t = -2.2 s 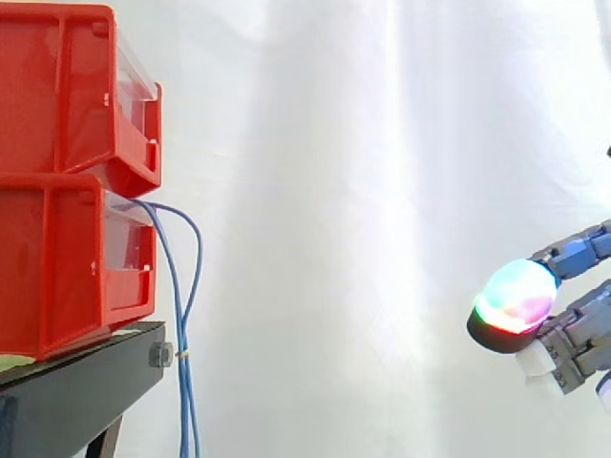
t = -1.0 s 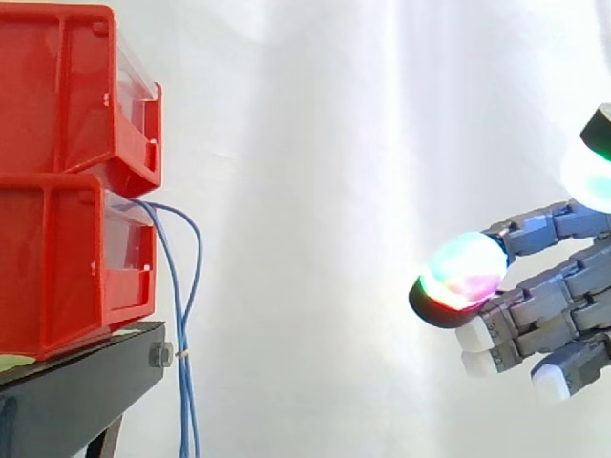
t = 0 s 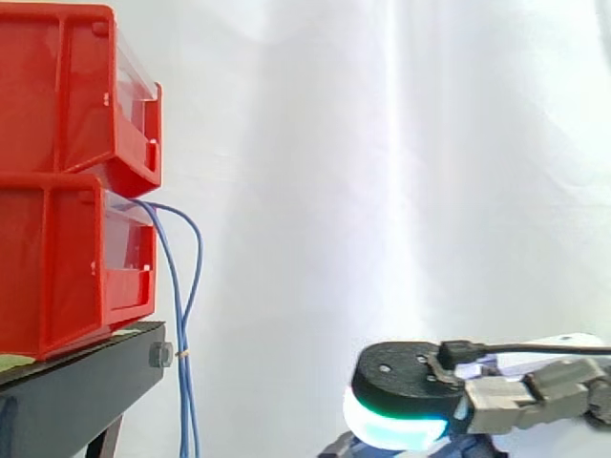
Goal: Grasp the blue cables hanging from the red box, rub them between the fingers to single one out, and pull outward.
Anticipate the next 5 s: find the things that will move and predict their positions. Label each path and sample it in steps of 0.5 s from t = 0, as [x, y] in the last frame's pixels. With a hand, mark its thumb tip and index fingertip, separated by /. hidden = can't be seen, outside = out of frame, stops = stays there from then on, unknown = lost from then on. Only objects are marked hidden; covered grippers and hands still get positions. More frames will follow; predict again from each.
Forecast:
blue cables: [182, 310] [182, 310] [182, 310] [183, 310] [189, 309] [201, 308] [226, 300] [235, 299] [240, 295] [209, 303] [169, 315]
five-fingered robot hand: [355, 415]/[277, 456] [297, 361]/[205, 430] [247, 390]/[166, 436] [211, 451]/[154, 456] [211, 421]/[162, 456] [240, 403]/[183, 456] [275, 353]/[228, 427] [284, 338]/[241, 411] [284, 321]/[242, 394] [271, 272]/[225, 348] [255, 217]/[205, 296]

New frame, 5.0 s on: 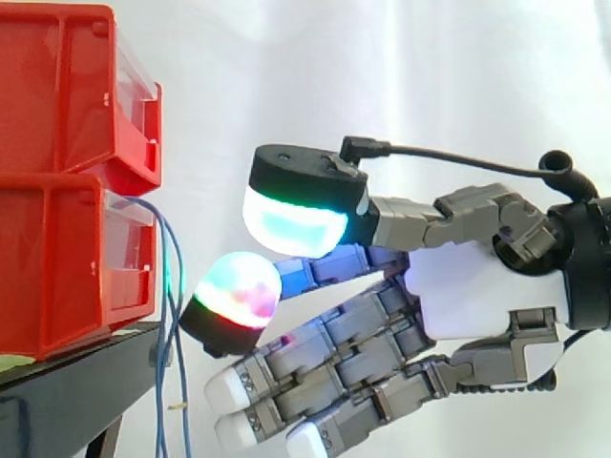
blue cables: [169, 315] [179, 315] [179, 315] [179, 315] [182, 314] [197, 312] [212, 308] [229, 295] [241, 285] [260, 278] [322, 263]
five-fingered robot hand: [255, 217]/[205, 296] [346, 451]/[272, 456] [305, 365]/[218, 427] [229, 391]/[137, 433] [199, 456]/[135, 456] [210, 414]/[148, 438] [219, 381]/[165, 417] [239, 336]/[187, 392] [257, 306]/[204, 375] [284, 288]/[232, 360] [372, 251]/[313, 322]

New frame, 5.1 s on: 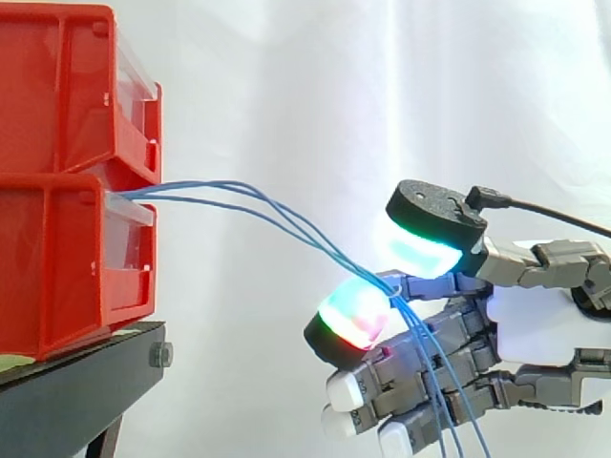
blue cables: [334, 260] [329, 253] [325, 247] [323, 243] [323, 242] [323, 243] [321, 242] stops
five-fingered robot hand: [390, 243]/[329, 314] [388, 254]/[331, 306] [386, 265]/[333, 299] [388, 279]/[333, 296] [395, 267]/[331, 296] [391, 265]/[330, 296] [394, 288]/[330, 296] [400, 297]/[330, 296] [390, 243]/[329, 296] [386, 242]/[329, 295] [382, 241]/[329, 294]

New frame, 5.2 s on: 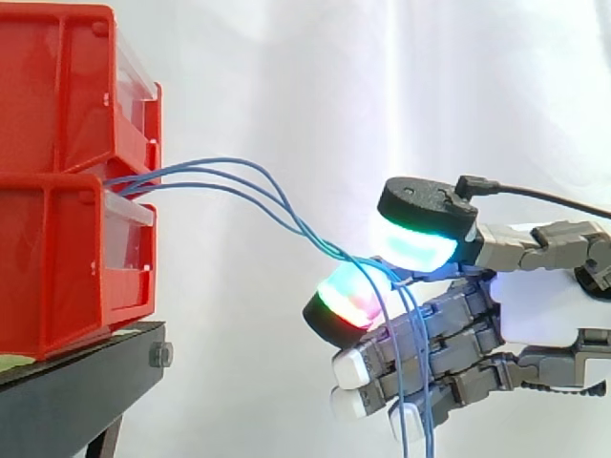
five-fingered robot hand: [380, 240]/[328, 294] [381, 236]/[327, 289] [381, 260]/[328, 293] [392, 283]/[328, 295] [389, 257]/[328, 296] [390, 279]/[328, 295] [390, 291]/[328, 294] [387, 257]/[327, 294] [382, 260]/[327, 291] [388, 261]/[327, 290] [389, 262]/[327, 290]

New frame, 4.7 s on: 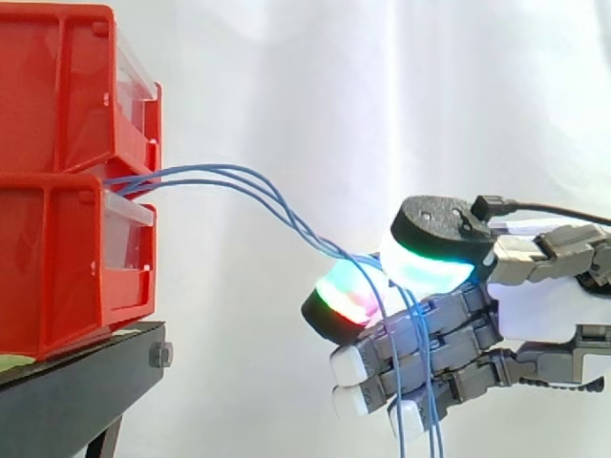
five-fingered robot hand: [391, 261]/[327, 290] [388, 262]/[328, 290] [384, 262]/[329, 290] [384, 267]/[329, 289] [389, 284]/[329, 289] [390, 266]/[329, 289] [383, 247]/[328, 286] [381, 231]/[327, 283] [383, 233]/[327, 281] [380, 246]/[327, 281] [384, 262]/[325, 282]

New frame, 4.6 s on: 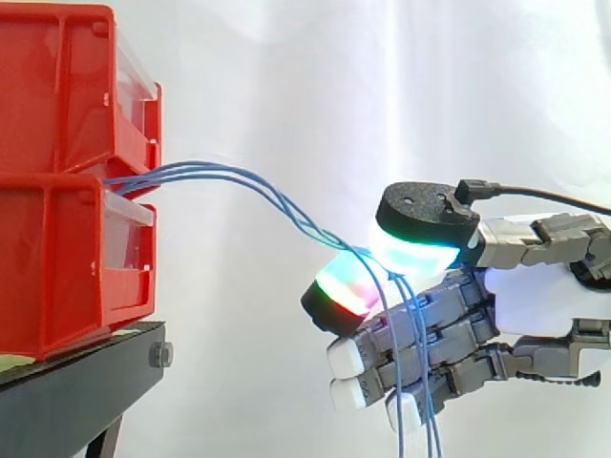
blue cables: [316, 239] [313, 240] [310, 241] [314, 243] [283, 269] [276, 269] [272, 270] [277, 276] [269, 294] [266, 304] [277, 303]
five-fingered robot hand: [379, 248]/[327, 281] [385, 265]/[325, 282] [390, 282]/[323, 282] [382, 251]/[327, 281] [378, 241]/[327, 281] [378, 238]/[329, 281] [377, 244]/[329, 281] [380, 263]/[336, 297] [397, 322]/[363, 357] [416, 357]/[383, 396] [453, 357]/[415, 396]

